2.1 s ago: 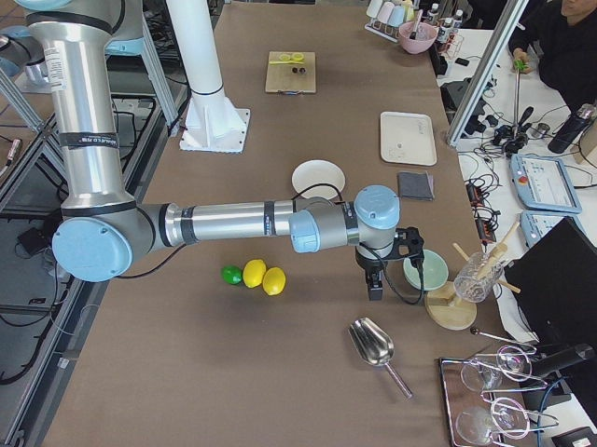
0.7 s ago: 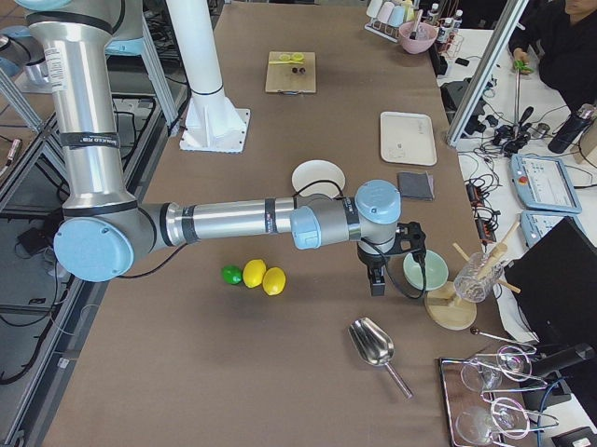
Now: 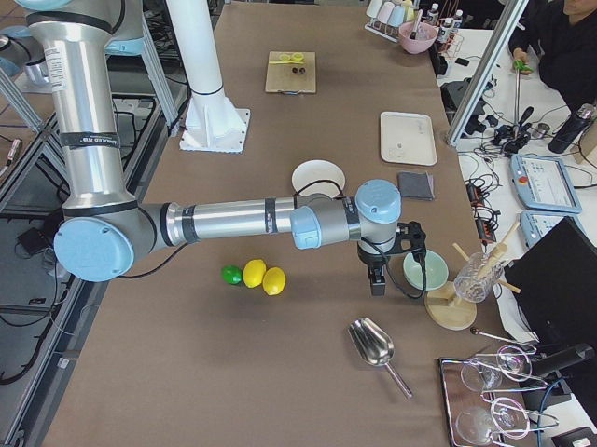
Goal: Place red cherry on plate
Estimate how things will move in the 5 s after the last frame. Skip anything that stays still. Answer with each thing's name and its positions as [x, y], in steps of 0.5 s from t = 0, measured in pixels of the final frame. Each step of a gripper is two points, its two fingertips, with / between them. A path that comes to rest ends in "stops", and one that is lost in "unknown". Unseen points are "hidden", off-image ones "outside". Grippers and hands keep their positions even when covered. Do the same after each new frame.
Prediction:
round white plate: [318, 180] [318, 180] [318, 180] [318, 180] [318, 180] [318, 180] [318, 180] [321, 170] [325, 153] [329, 137] [327, 134]
robot's right gripper: [371, 258]/[375, 289] [370, 258]/[374, 290] [369, 247]/[375, 277] [366, 216]/[369, 242] [348, 197]/[349, 220] [329, 182]/[330, 204] [323, 186]/[324, 205] [322, 195]/[322, 199] [323, 183]/[323, 184] [333, 153]/[333, 155] [331, 137]/[331, 138]

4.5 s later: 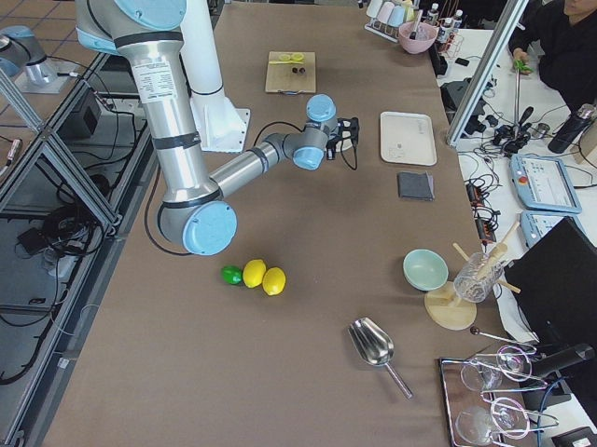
robot's left gripper: [364, 0]/[360, 6] outside/[360, 4] outside/[360, 4] outside/[364, 4] [367, 14]/[365, 17] [348, 35]/[346, 42] [323, 54]/[322, 62] [306, 56]/[304, 65] [302, 58]/[301, 65] [301, 61]/[300, 68] [301, 63]/[299, 70]
robot's right gripper: [332, 156]/[332, 157] [332, 136]/[332, 138] [326, 141]/[326, 142] [328, 134]/[328, 142] [346, 121]/[346, 143] [364, 136]/[365, 159] [368, 142]/[370, 165] stops

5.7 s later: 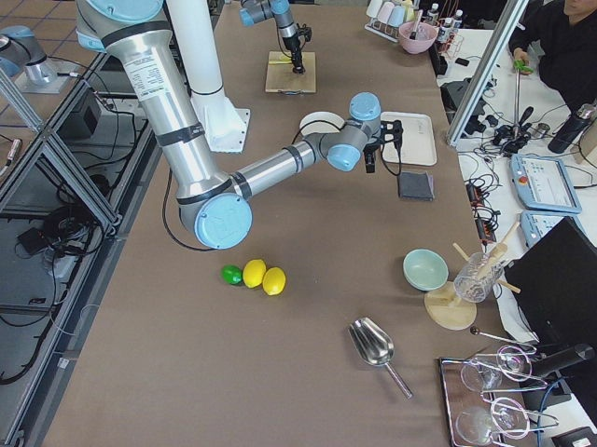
dark red cherry pair: [298, 70] [300, 70] [310, 73] [319, 82] [320, 107] [321, 122] [322, 128] stops
robot's left gripper: [301, 67]/[300, 70] [301, 67]/[301, 68] [309, 59]/[308, 60] [322, 72]/[322, 72] [324, 100]/[324, 101] [321, 116]/[321, 117] [325, 110]/[326, 117] [341, 89]/[342, 99] [356, 64]/[358, 74] [362, 34]/[362, 44] outside
robot's right gripper: [370, 146]/[371, 169] [370, 147]/[370, 170] [370, 147]/[370, 170] [370, 149]/[371, 172] [371, 149]/[371, 173] [371, 152]/[371, 175] [371, 152]/[371, 176] [376, 161]/[375, 184] [386, 190]/[387, 213] [382, 245]/[390, 272] [362, 268]/[368, 299]

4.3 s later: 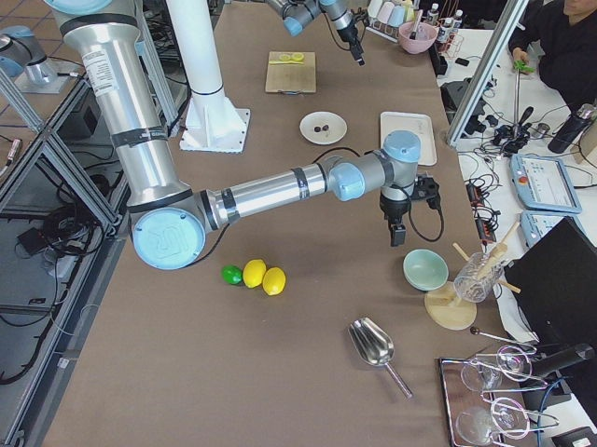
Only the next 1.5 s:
robot's left gripper: [362, 47]/[362, 57] [363, 4]/[361, 14] outside outside
robot's right gripper: [387, 228]/[394, 253] [367, 263]/[374, 294] [357, 271]/[362, 302] [357, 268]/[362, 299]

